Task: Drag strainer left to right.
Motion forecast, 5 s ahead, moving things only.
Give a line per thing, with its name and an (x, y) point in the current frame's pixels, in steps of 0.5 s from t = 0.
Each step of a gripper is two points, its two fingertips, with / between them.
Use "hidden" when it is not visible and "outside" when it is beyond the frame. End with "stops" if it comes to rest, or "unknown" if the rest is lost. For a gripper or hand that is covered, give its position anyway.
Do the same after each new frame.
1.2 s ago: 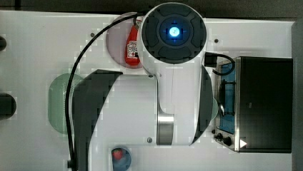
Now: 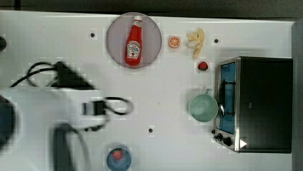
green oval strainer: (70, 103) (70, 103) (70, 103) (70, 103) (72, 103) (80, 101) (87, 99) (100, 101) (109, 102) (138, 101) (152, 105)
gripper: (98, 114)/(74, 94) (64, 126)/(51, 106) (67, 113)/(64, 92) (81, 117)/(80, 98) (86, 111)/(86, 92) (94, 105)/(94, 86) (103, 105)/(105, 86) (115, 108)/(116, 89) (125, 108)/(126, 89) (149, 109)/(151, 90) (161, 113)/(162, 95)

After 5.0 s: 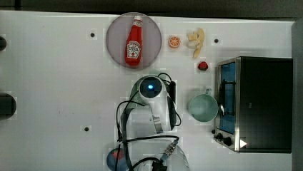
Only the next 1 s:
green oval strainer: (151, 105) (161, 106) (164, 106)
gripper: (160, 114)/(161, 95) (172, 113)/(173, 94) (174, 112)/(172, 93)

